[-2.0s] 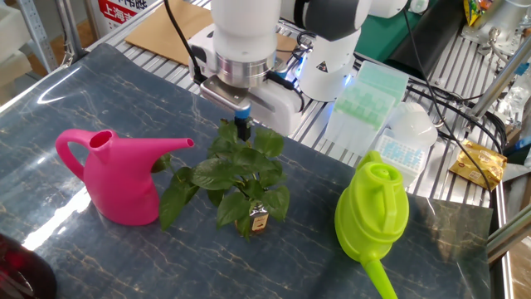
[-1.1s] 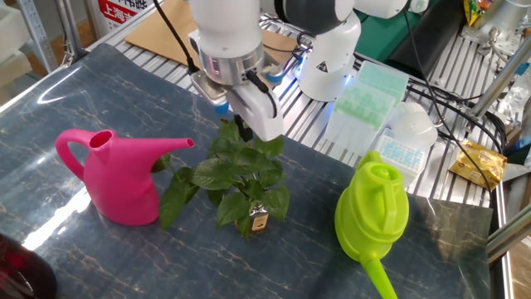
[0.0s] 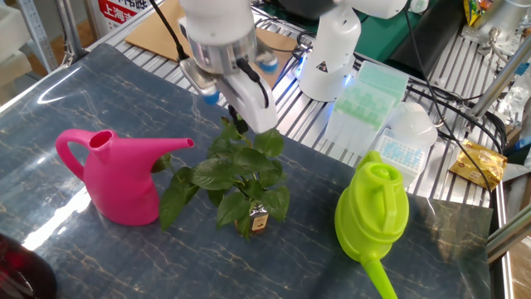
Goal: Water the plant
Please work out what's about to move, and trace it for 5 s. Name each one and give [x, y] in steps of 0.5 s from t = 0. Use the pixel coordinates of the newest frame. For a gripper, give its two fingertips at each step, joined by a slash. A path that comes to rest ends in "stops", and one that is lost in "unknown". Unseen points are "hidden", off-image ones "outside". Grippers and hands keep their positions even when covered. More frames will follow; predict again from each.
gripper: [242, 129]/[242, 129] [232, 125]/[232, 125] [224, 126]/[224, 126] [223, 126]/[223, 126] [222, 126]/[222, 126] [221, 127]/[221, 127] [220, 121]/[220, 121] [212, 115]/[212, 115] [197, 110]/[197, 110] [172, 109]/[172, 109] [151, 109]/[151, 109]

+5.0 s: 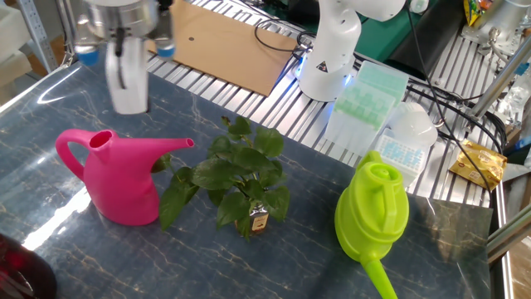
gripper: [151, 109]/[151, 109] [124, 114]/[124, 114] [106, 115]/[106, 115] [86, 115]/[86, 115] [77, 113]/[77, 113] [76, 116]/[76, 116] [76, 121]/[76, 121] stops

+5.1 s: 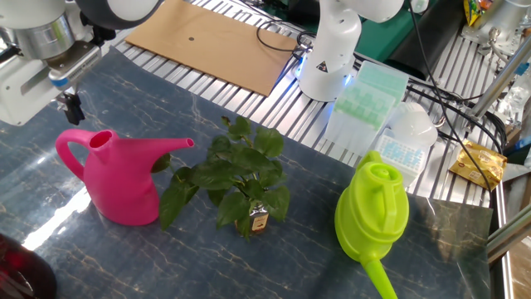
gripper: [78, 122]/[78, 122] [76, 123]/[76, 123] [73, 124]/[73, 124] [74, 127]/[74, 127] [74, 127]/[74, 127] [74, 127]/[74, 127] [90, 113]/[59, 143] [95, 119]/[67, 150] [97, 125]/[70, 156] [99, 125]/[74, 156] [100, 125]/[76, 156]

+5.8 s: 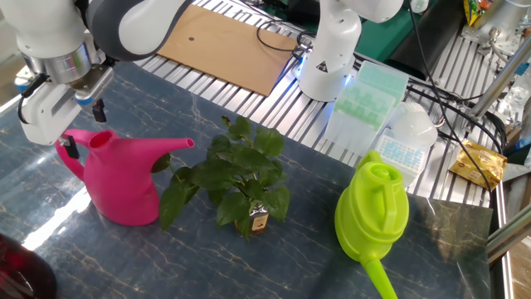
pink watering can: [120, 174] [121, 173] [124, 168] [124, 168] [119, 159] [114, 148] [110, 140] [105, 137] [105, 135] [102, 135] [100, 135]
gripper: [101, 124]/[78, 156] [101, 124]/[78, 156] [101, 124]/[78, 156] [93, 136]/[87, 143] [91, 128]/[85, 135] [82, 108]/[77, 116] [78, 101]/[73, 108] [78, 98]/[72, 105] [81, 96]/[75, 103] [78, 94]/[72, 101] [75, 93]/[69, 101]

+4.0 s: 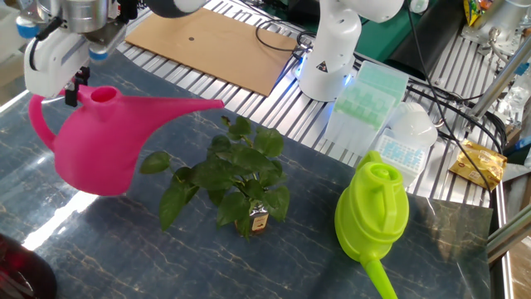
pink watering can: [105, 135] [102, 135] [100, 135] [100, 135] [109, 134] [114, 134] [113, 134] [113, 134] [109, 118] [97, 102] [91, 100]
gripper: [81, 96]/[75, 103] [78, 94]/[72, 101] [75, 93]/[69, 101] [75, 93]/[69, 101] [78, 95]/[73, 103] [81, 97]/[76, 104] [81, 97]/[77, 104] [81, 96]/[76, 104] [77, 82]/[72, 90] [64, 55]/[58, 62] [61, 49]/[53, 56]

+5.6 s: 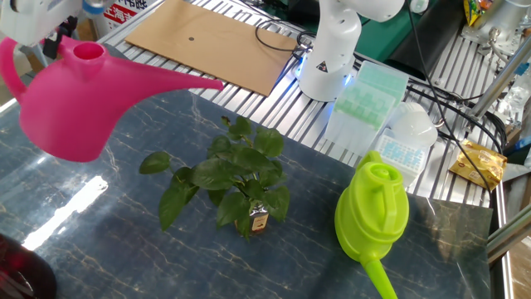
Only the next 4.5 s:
pink watering can: [83, 96] [81, 96] [78, 93] [76, 89] [79, 86] [81, 86] [80, 79] [83, 80] stops
gripper: [59, 46]/[51, 53] [59, 44]/[51, 51] [60, 42]/[52, 48] [61, 38]/[53, 45] [65, 36]/[57, 42] [70, 33]/[62, 40] [73, 28]/[65, 35] [76, 29]/[68, 37] [84, 32]/[76, 40] [87, 35]/[79, 42]

